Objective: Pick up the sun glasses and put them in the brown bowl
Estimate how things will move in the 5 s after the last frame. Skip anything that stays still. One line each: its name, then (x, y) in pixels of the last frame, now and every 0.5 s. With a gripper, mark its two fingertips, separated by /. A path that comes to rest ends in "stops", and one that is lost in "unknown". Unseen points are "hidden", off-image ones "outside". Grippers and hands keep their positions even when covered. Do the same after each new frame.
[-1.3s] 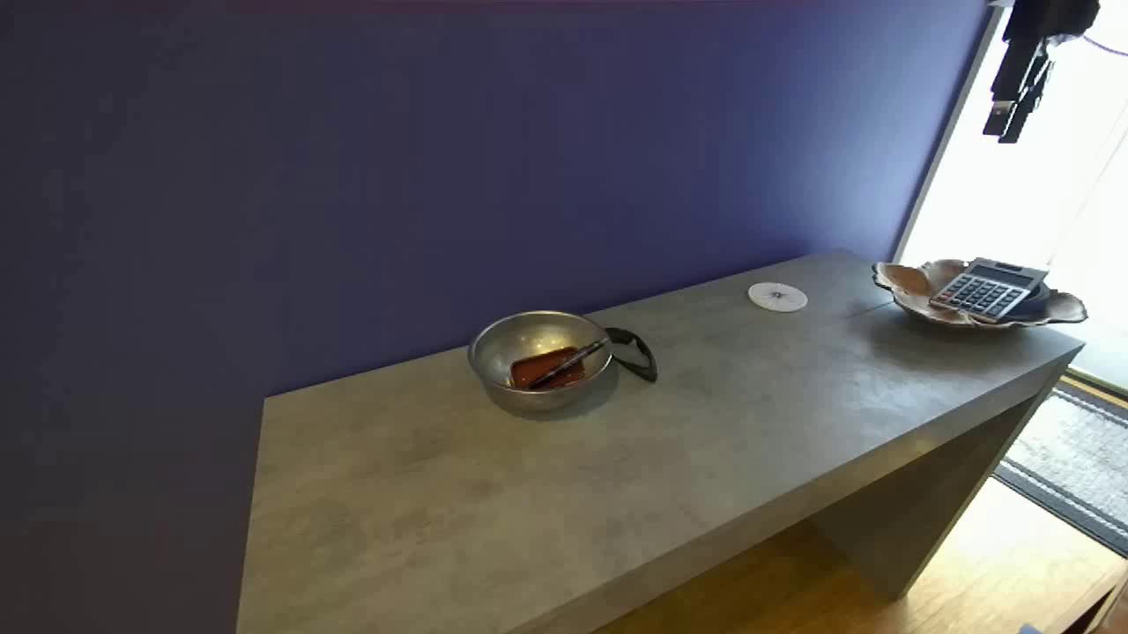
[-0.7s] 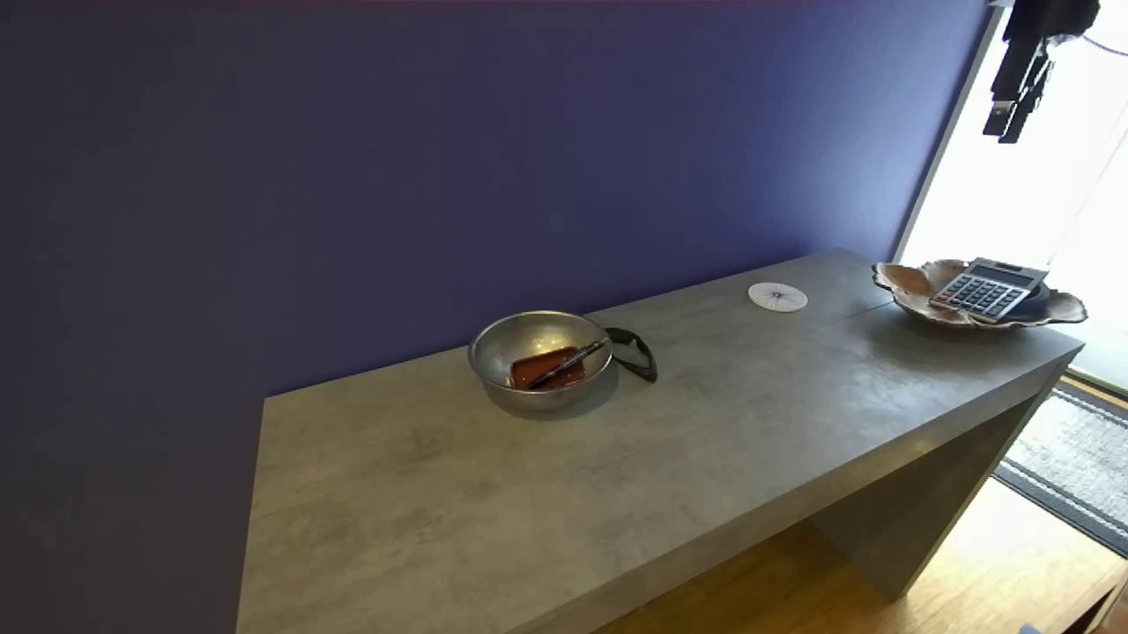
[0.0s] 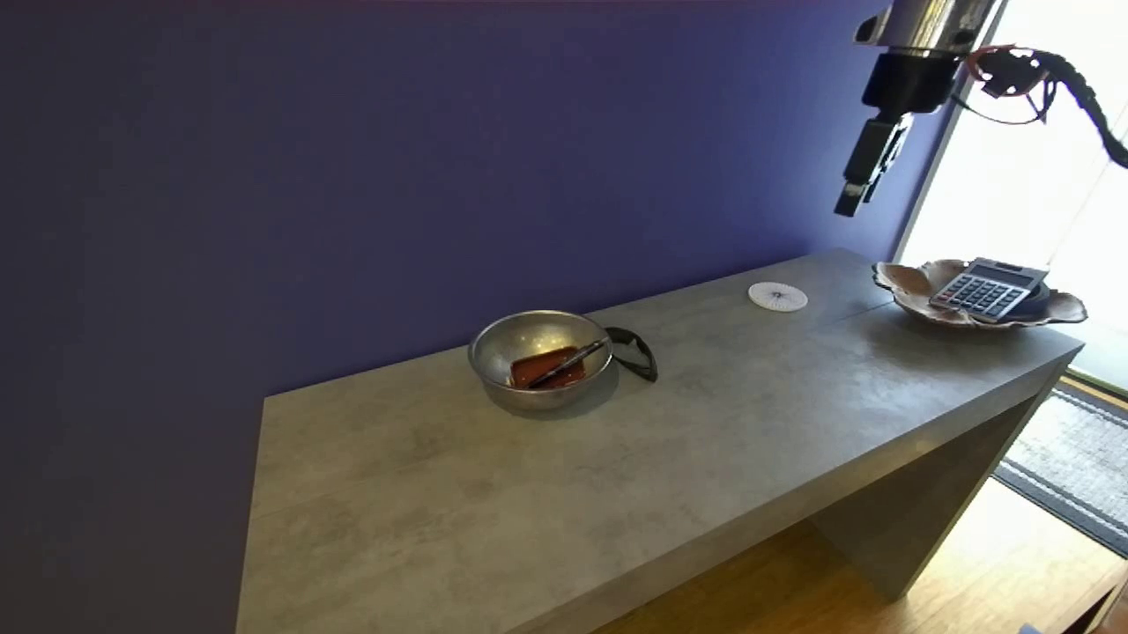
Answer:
black sunglasses: (629, 352) (629, 352) (629, 352) (629, 352) (629, 352) (629, 352) (630, 350) (629, 340) (722, 307) (787, 300) (835, 285)
gripper: (857, 202)/(841, 215) (829, 212)/(810, 228) (781, 236)/(749, 259) (707, 296)/(671, 327) (703, 304)/(665, 333) (670, 311)/(632, 336) (655, 331)/(633, 346) (638, 336)/(632, 340) (724, 286)/(716, 290) (819, 294)/(810, 299) (845, 287)/(837, 290)

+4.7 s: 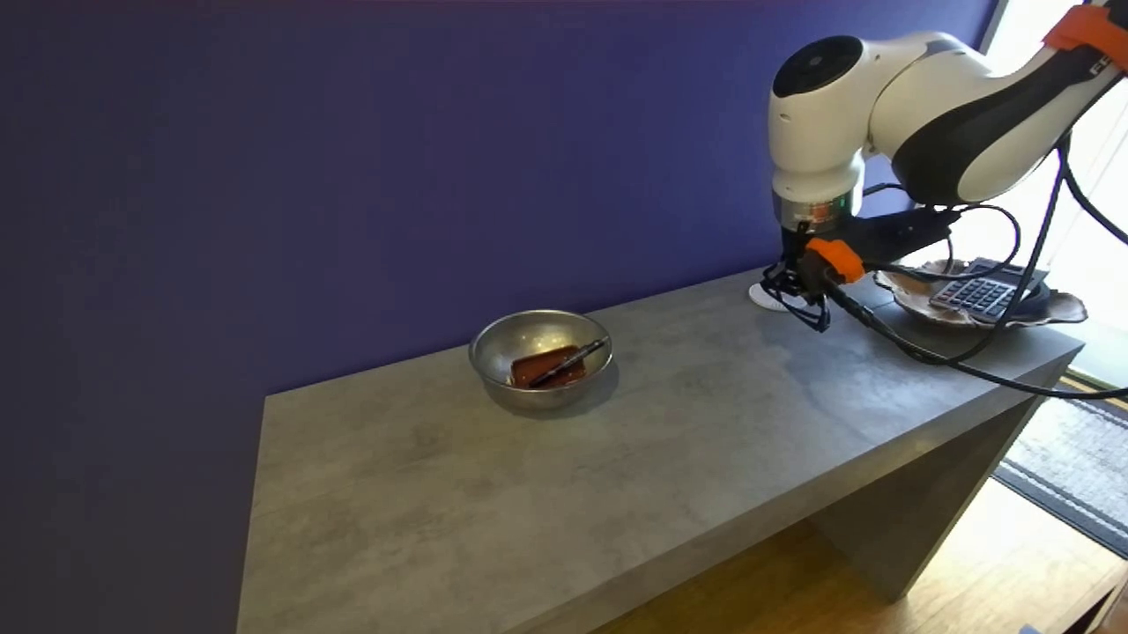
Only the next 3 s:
black sunglasses: (797, 303) (854, 277) (952, 250) (983, 251) (963, 259) (944, 277) (939, 296)
gripper: (817, 296)/(808, 299) (873, 277)/(865, 280) (977, 249)/(968, 253) (1011, 244)/(1000, 247) (987, 260)/(976, 263) (960, 269)/(943, 272) (950, 255)/(899, 264)

